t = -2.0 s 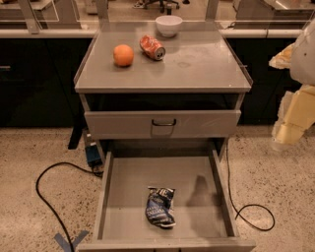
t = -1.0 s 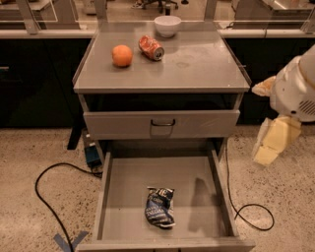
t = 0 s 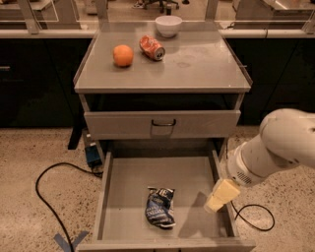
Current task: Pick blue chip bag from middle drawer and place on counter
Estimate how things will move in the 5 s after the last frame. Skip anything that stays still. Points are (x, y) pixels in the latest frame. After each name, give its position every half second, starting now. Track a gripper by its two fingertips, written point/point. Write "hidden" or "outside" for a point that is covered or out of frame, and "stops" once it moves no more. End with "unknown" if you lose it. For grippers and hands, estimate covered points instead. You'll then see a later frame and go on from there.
robot gripper: (208, 209)/(220, 167) (207, 209)/(220, 167) (206, 209)/(220, 168) (185, 212)/(203, 178) (164, 215)/(185, 188) (157, 216)/(179, 191) (155, 218)/(177, 193) (142, 223)/(167, 201) (131, 232)/(160, 210) (131, 230)/(161, 210) (130, 226)/(164, 213)

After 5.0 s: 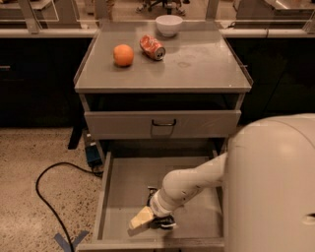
blue chip bag: (161, 208) (161, 208) (160, 208) (161, 208) (157, 209) (148, 207) (141, 191) (135, 175) (133, 163) (134, 147) (140, 115)
robot gripper: (130, 226)/(164, 213) (130, 222)/(166, 213) (128, 226)/(164, 216) (135, 225)/(166, 216) (142, 222)/(158, 218) (144, 215)/(153, 212) (141, 198)/(148, 196) (134, 181)/(142, 179) (132, 170)/(140, 168) (134, 154)/(142, 152) (140, 124)/(148, 123)

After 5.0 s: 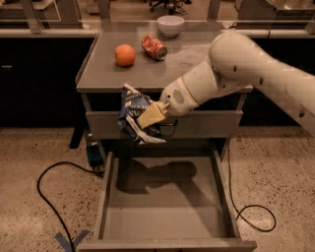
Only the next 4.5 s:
blue chip bag: (140, 115) (148, 79) (167, 53) (185, 42) (192, 39) (184, 48) (176, 58) (175, 58) (172, 57) (171, 56)
robot gripper: (140, 124)/(148, 123) (147, 88)/(155, 88) (167, 61)/(175, 61) (182, 48)/(191, 48) (189, 43)/(197, 44) (180, 51)/(188, 53) (173, 62)/(181, 62) (172, 61)/(182, 64) (168, 61)/(183, 66) (166, 60)/(184, 67)

